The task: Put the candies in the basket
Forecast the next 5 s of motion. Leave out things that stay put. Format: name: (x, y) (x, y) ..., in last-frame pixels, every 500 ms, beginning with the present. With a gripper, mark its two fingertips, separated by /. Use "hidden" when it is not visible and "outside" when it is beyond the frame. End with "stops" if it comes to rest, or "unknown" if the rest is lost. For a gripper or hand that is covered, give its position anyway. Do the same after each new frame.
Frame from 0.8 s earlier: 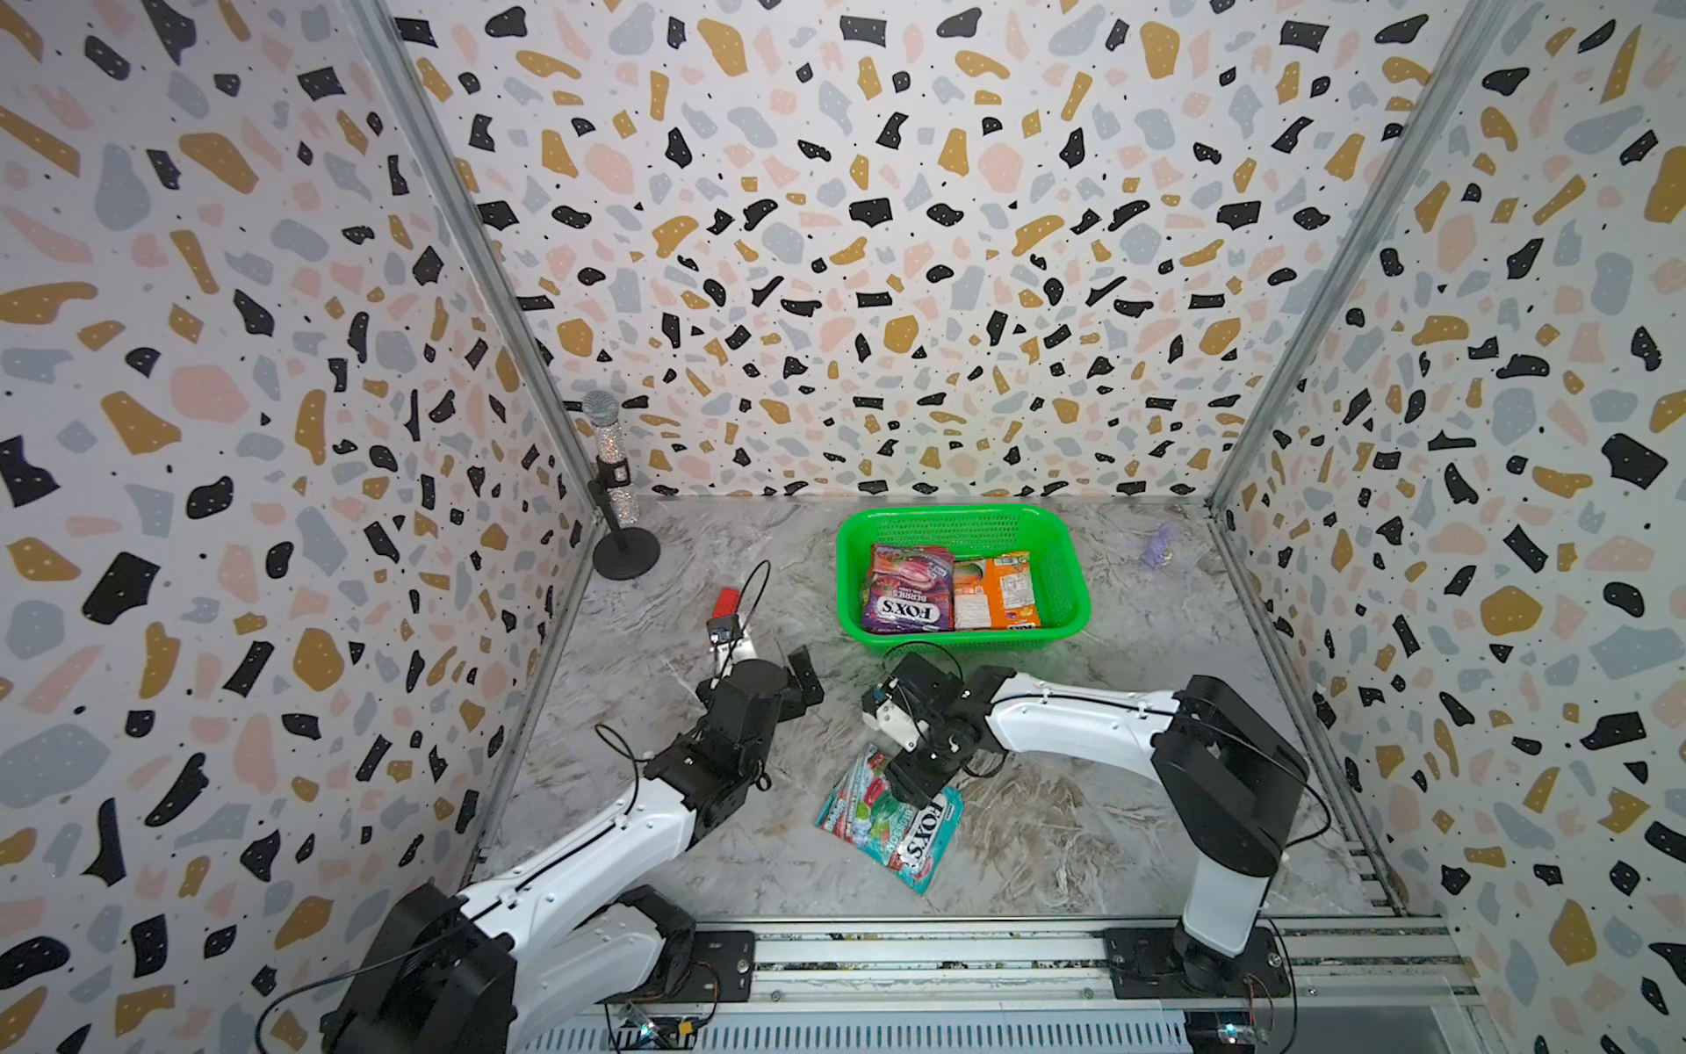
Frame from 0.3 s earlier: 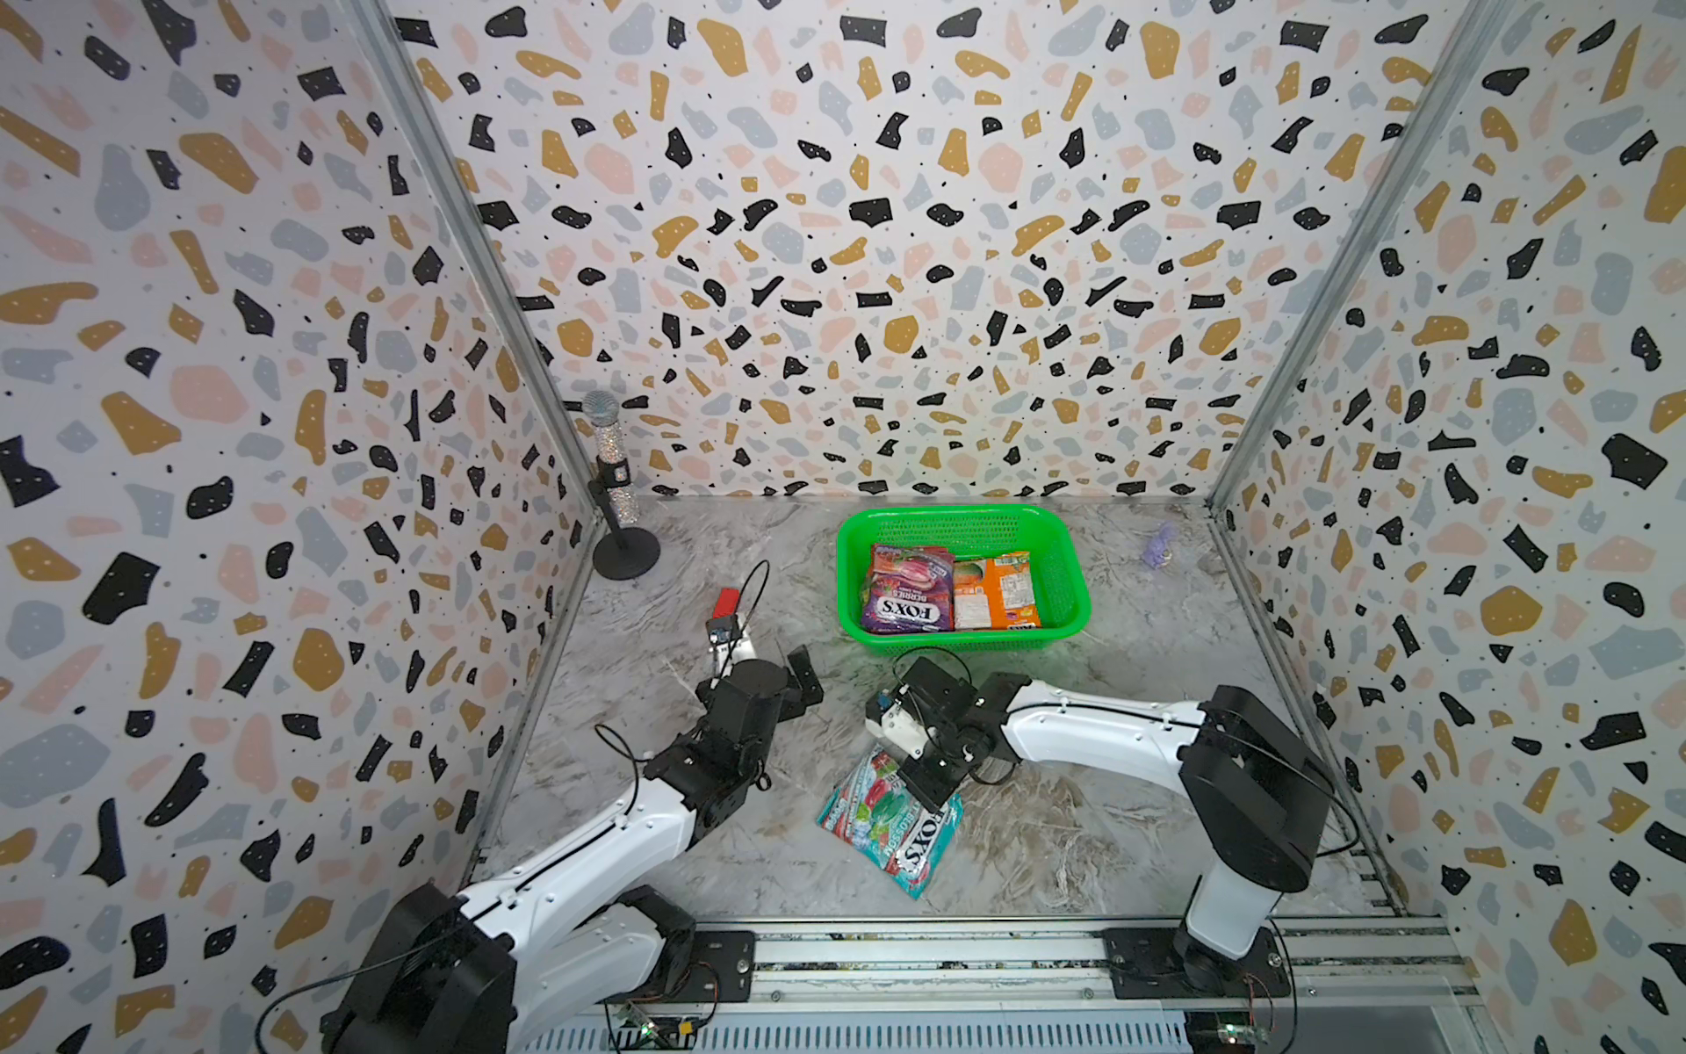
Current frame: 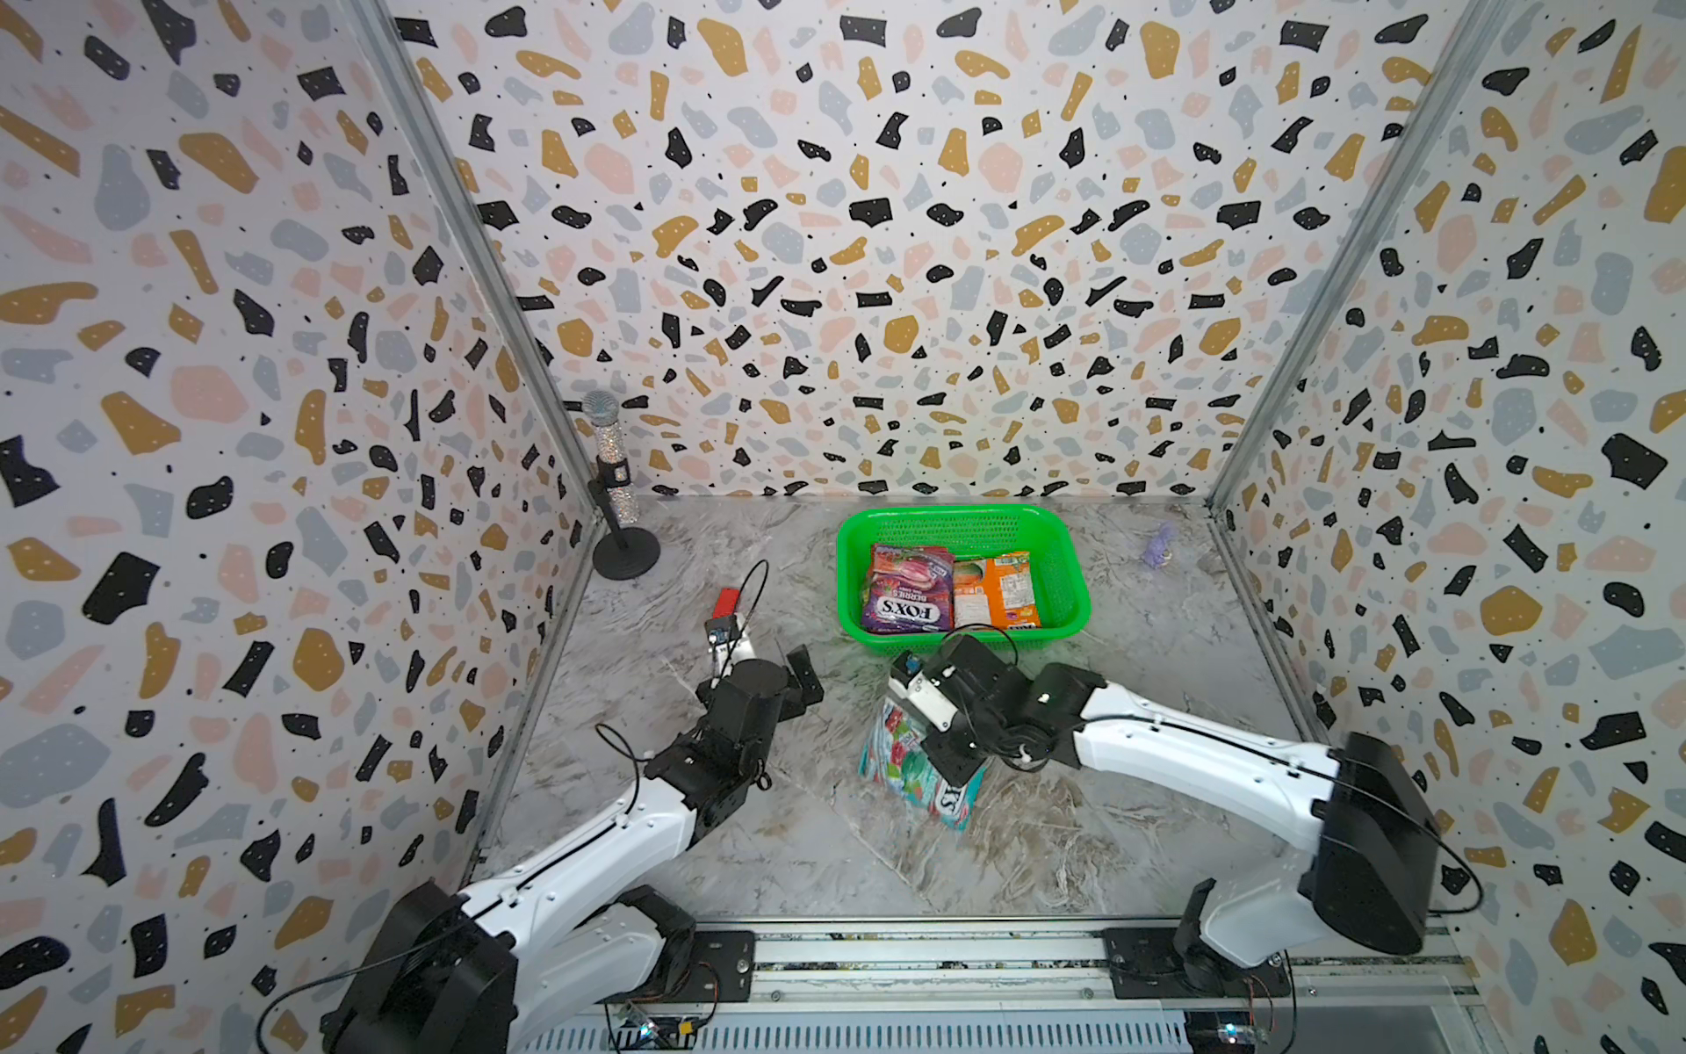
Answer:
teal Fox's candy bag: (922, 764) (1012, 609) (1003, 584) stops
robot's left gripper: (741, 667)/(804, 648) (821, 666)/(883, 672) (814, 662)/(877, 667) (813, 662)/(876, 667) (810, 662)/(874, 666) (803, 661)/(867, 663) (801, 659)/(865, 661) (765, 654)/(833, 651) (762, 649)/(831, 649) (763, 651)/(832, 651) (722, 651)/(796, 648)
robot's right gripper: (931, 744)/(931, 744) (1034, 603)/(1035, 603) (1005, 539)/(1005, 539) (1009, 568)/(1009, 568) (990, 550)/(1018, 561) (956, 567)/(980, 578) (972, 573)/(998, 581) (993, 551)/(1027, 560) (1070, 597)/(1138, 601) (1082, 665)/(1147, 649) (1122, 654)/(1191, 655)

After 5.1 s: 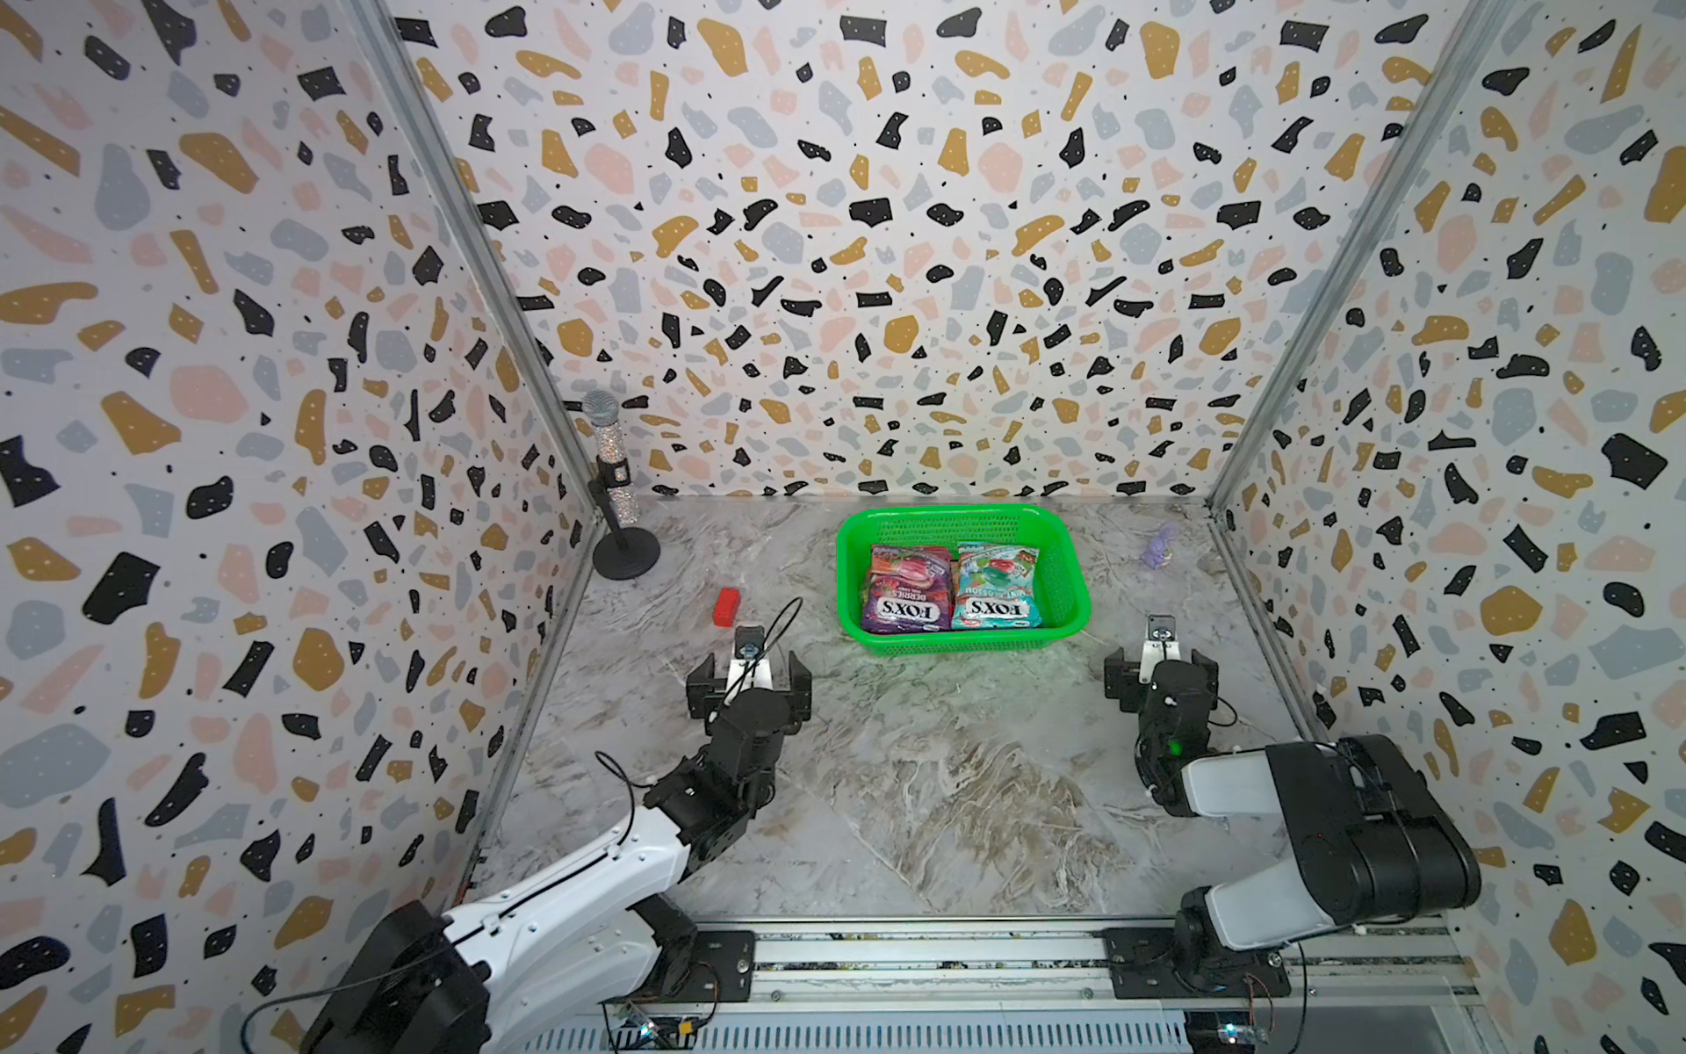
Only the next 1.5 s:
robot's left gripper: (717, 654)/(791, 653) (674, 660)/(743, 662) (657, 661)/(724, 656) (662, 658)/(729, 654)

